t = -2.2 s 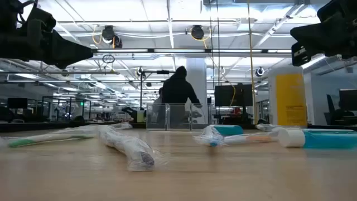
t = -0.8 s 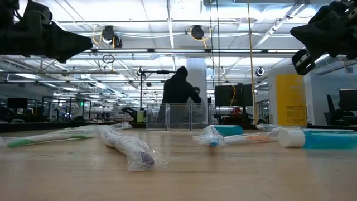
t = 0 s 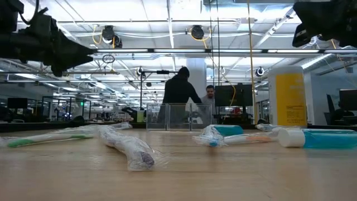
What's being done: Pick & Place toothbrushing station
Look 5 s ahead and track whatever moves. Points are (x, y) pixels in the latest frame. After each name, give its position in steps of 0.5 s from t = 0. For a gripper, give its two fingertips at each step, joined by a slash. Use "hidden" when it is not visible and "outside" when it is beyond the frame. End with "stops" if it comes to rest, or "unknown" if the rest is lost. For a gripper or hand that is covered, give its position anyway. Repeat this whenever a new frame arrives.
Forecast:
wrapped light blue toothbrush: (112, 127) (112, 127) (112, 127) (112, 127) (111, 127) (110, 127) (119, 107) (135, 75) (153, 71) (167, 86) (166, 100)
robot's left gripper: (94, 59)/(93, 52) (98, 82)/(101, 77) (109, 91)/(114, 88) (113, 113)/(120, 112) (113, 127)/(119, 126) (116, 129)/(118, 129) (126, 113)/(126, 113) (152, 57)/(152, 57) (159, 46)/(159, 46) (176, 70)/(176, 70) (176, 90)/(177, 90)
robot's right gripper: (294, 16)/(294, 16) (278, 29)/(278, 30) (278, 23)/(278, 23) (276, 27)/(276, 27) (276, 32)/(276, 32) stops

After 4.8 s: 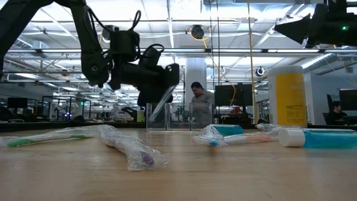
wrapped light blue toothbrush: (166, 97) (165, 104) stops
robot's left gripper: (178, 82)/(178, 82) (171, 90)/(174, 91) (156, 82)/(164, 84) (127, 69)/(130, 65) (65, 55)/(71, 35) outside outside outside outside outside outside
robot's right gripper: (275, 34)/(275, 34) (275, 34)/(275, 34) (275, 34)/(275, 34) (276, 29)/(276, 29) (275, 31)/(275, 31) (275, 36)/(275, 36) (247, 34)/(247, 34) (229, 30)/(229, 30) stops

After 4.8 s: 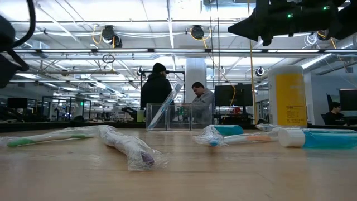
small blue mouthwash bottle: hidden (3, 134) (97, 119) (154, 81) (171, 70) (173, 84) (177, 103) (176, 109) (176, 114) stops
wrapped purple toothbrush: (128, 147) (128, 147) (128, 147) (119, 149) (115, 150) stops
robot's left gripper: outside outside/(1, 131) (111, 110)/(117, 105) (165, 78)/(169, 73) (170, 60)/(174, 58) (174, 72)/(178, 70) (178, 92)/(182, 91) (178, 99)/(182, 99) (177, 96)/(182, 96) (164, 65)/(168, 63) (152, 60)/(155, 57)
robot's right gripper: (229, 27)/(229, 27) (229, 29)/(229, 29) (229, 29)/(229, 29) (229, 33)/(229, 33) (229, 35)/(229, 35) (230, 43)/(230, 43) (229, 55)/(229, 55) (229, 59)/(229, 59) (229, 59)/(229, 59) (224, 58)/(225, 58) (234, 82)/(237, 82)

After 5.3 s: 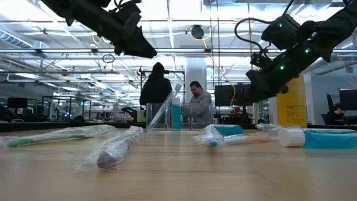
wrapped turquoise toothbrush: (283, 129) (283, 129) (283, 129) (276, 128) (258, 109) (233, 67) (208, 26) (193, 26) (188, 37) (184, 47) (183, 55)
robot's left gripper: (153, 56)/(156, 54) (155, 53)/(158, 50) (156, 51)/(159, 48) (157, 47)/(161, 44) (157, 47)/(161, 44) (160, 44)/(163, 39) (176, 31)/(177, 24) (186, 24)/(187, 17) (186, 22)/(187, 20) (185, 37)/(185, 36) (181, 52)/(182, 51)
robot's right gripper: (246, 98)/(251, 98) (269, 108)/(276, 107) (277, 119)/(284, 119) (288, 129)/(291, 129) (259, 106)/(260, 106) (231, 49)/(231, 50) (208, 20)/(208, 21) (193, 32)/(193, 33) (193, 31)/(193, 32) (193, 35)/(194, 39) (192, 31)/(193, 38)

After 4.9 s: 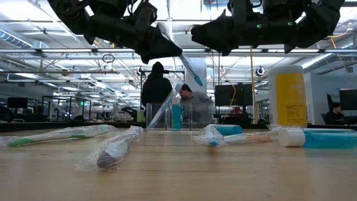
wrapped turquoise toothbrush: (181, 55) (191, 57) (190, 63) (195, 58) (193, 60) (193, 63) (196, 66) (199, 69) (195, 65) (200, 93) (199, 99)
robot's left gripper: (181, 52)/(181, 51) (192, 55)/(192, 54) (189, 61)/(189, 61) (194, 56)/(194, 56) (192, 58)/(193, 58) (191, 60)/(192, 59) (190, 62)/(192, 60) (173, 67)/(175, 65) (156, 32)/(159, 28) (152, 39)/(155, 35) (152, 39)/(155, 35)
robot's right gripper: (193, 32)/(194, 38) (185, 33)/(187, 40) (196, 35)/(197, 41) (183, 33)/(185, 42) (182, 41)/(184, 45) (183, 44)/(183, 45) (183, 45)/(183, 45) (190, 52)/(191, 52) (191, 51)/(191, 51) (198, 77)/(198, 77) (197, 80)/(201, 81)

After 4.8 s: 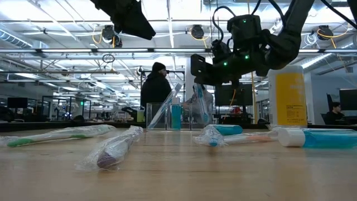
wrapped turquoise toothbrush: (200, 96) (198, 103) (196, 109) stops
wrapped blue and white toothbrush: (2, 141) (2, 141) (2, 141) (2, 141) (2, 141) (2, 141) (2, 141) (2, 141) (2, 141) (2, 141) (28, 127)
robot's left gripper: (152, 39)/(155, 35) (152, 39)/(155, 35) (149, 42)/(152, 39) (126, 64)/(129, 61) (84, 91)/(91, 90) (24, 87)/(33, 91) outside/(4, 112) outside/(10, 116) outside outside/(1, 137) (32, 126)/(35, 126)
robot's right gripper: (198, 80)/(200, 81) (199, 79)/(205, 81) (195, 60)/(201, 60) (207, 65)/(210, 66) (210, 69)/(213, 71) (210, 69)/(213, 70) (208, 69)/(212, 71) (200, 56)/(204, 59) stops

